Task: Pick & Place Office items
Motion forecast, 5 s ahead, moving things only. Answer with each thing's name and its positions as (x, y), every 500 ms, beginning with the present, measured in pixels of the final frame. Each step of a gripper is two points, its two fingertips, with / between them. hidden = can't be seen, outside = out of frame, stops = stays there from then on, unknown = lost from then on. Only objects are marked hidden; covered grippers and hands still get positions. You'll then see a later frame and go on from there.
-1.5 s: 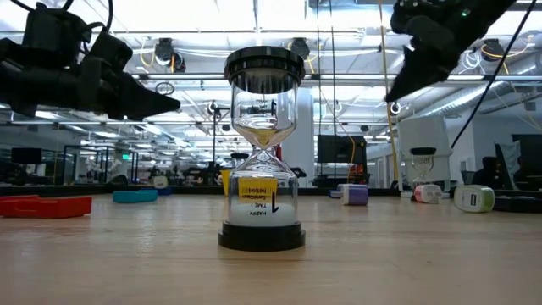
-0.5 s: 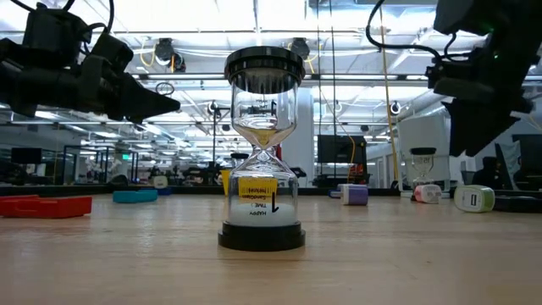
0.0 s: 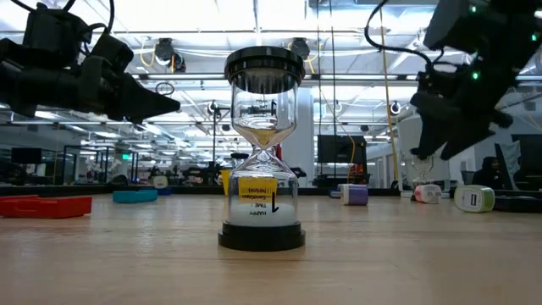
purple and white USB charger: (353, 195) (353, 195) (353, 195) (353, 195) (353, 195) (352, 195) (351, 195) (351, 195) (316, 152) (302, 114) (298, 100)
robot's left gripper: (180, 105)/(179, 104) (180, 106)/(179, 105) (180, 107)/(179, 106) (181, 97)/(180, 96) (179, 104)/(178, 103) (179, 104)/(178, 103) (178, 108)/(177, 108) (179, 110)/(178, 109) (200, 106)/(199, 99) (250, 105)/(253, 67) (274, 101)/(282, 65)
robot's right gripper: (424, 154)/(446, 154) (419, 177)/(443, 178) (403, 169)/(424, 169) (375, 174)/(382, 172) (358, 184)/(356, 177) (362, 194)/(359, 190) (362, 197)/(362, 194) (359, 197)/(359, 195) (320, 155)/(321, 155) (308, 123)/(308, 119) (306, 107)/(306, 103)

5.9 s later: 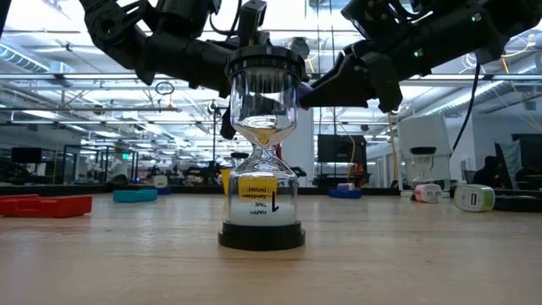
purple and white USB charger: (296, 95) (292, 91) (290, 89) (288, 88) (277, 88) (222, 84) (83, 76) hidden hidden hidden hidden
robot's left gripper: (297, 108)/(306, 79) (298, 105)/(307, 77) (299, 103)/(307, 77) (300, 99)/(306, 79) (297, 110)/(302, 93) (258, 98)/(261, 82) (19, 94)/outside outside outside outside outside
robot's right gripper: (304, 103)/(305, 99) (300, 97)/(301, 93) (299, 95)/(299, 92) (298, 94)/(299, 90) (301, 88)/(309, 78) (315, 81)/(324, 69) (318, 81)/(319, 79) (321, 89)/(321, 89) stops

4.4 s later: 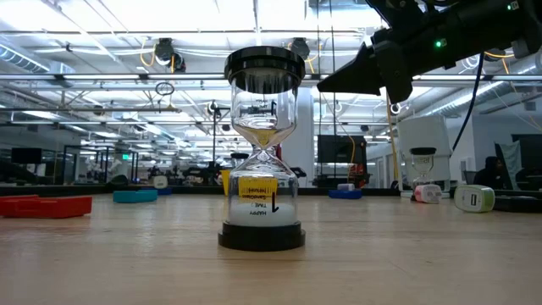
robot's left gripper: outside outside outside outside outside outside outside outside outside (52, 70)/(49, 68) (151, 115)/(151, 115)
robot's right gripper: (321, 89)/(321, 89) (321, 89)/(321, 89) (321, 89)/(321, 89) (321, 89)/(321, 89) (321, 89)/(321, 89) (321, 89)/(321, 89) (321, 89)/(321, 89) (321, 89)/(321, 89) (321, 89)/(321, 89) (321, 89)/(321, 89) (359, 67)/(359, 67)

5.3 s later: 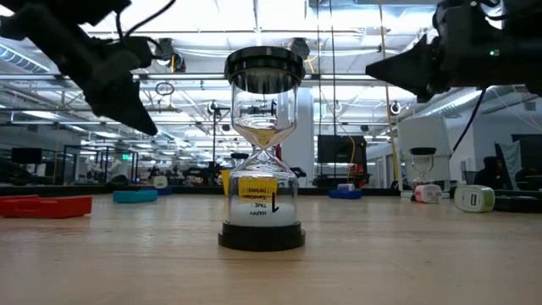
teal plastic clip: (135, 196) (135, 196) (135, 196) (165, 181) (201, 162) (238, 143) (309, 172) (312, 197) (310, 202) stops
robot's left gripper: (157, 134)/(157, 134) (141, 172)/(151, 170) (128, 190)/(149, 191) (126, 202)/(137, 205) (134, 193)/(137, 196) (247, 143)/(249, 138) (317, 180)/(321, 181) (306, 199)/(311, 201) (274, 156)/(273, 161) (238, 112)/(238, 112) (197, 131)/(197, 130)
robot's right gripper: (367, 71)/(367, 71) (361, 85)/(361, 85) (361, 86)/(361, 86) (361, 86)/(361, 86) (361, 86)/(361, 86) (363, 81)/(363, 81) (364, 85)/(364, 85) (364, 87)/(364, 87) (365, 93)/(365, 93) (361, 95)/(361, 95) (343, 110)/(343, 111)

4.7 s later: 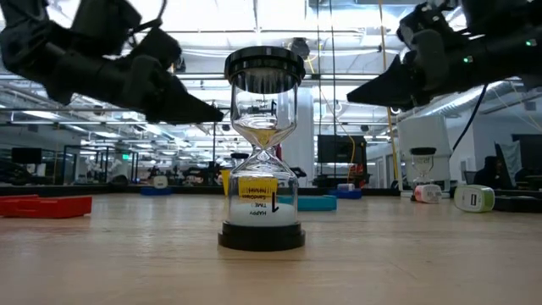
robot's left gripper: (222, 116)/(222, 116) (195, 133)/(195, 133) (198, 130)/(197, 129) (198, 131)/(197, 130) (198, 131)/(197, 130) (197, 134)/(196, 133) stops
robot's right gripper: (349, 97)/(349, 97) (341, 104)/(341, 107) (326, 120)/(328, 123) (319, 145)/(318, 145) (318, 190)/(314, 184) (319, 210)/(314, 205) (320, 207)/(318, 205) (389, 153)/(384, 158) outside outside outside

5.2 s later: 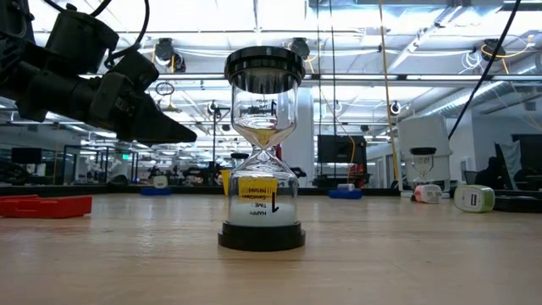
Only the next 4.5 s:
robot's left gripper: (196, 136)/(195, 135) (196, 138)/(195, 137) (196, 139)/(195, 138) (196, 139)/(195, 138) (203, 127)/(203, 126) (224, 102)/(224, 101) (207, 124)/(206, 123) (198, 126)/(197, 126) (198, 128)/(196, 128) (199, 131)/(199, 130)
robot's right gripper: outside outside outside outside outside (384, 111)/(384, 111) (332, 93)/(332, 95) (359, 87)/(365, 91) (397, 119)/(401, 120) (399, 120)/(413, 122)

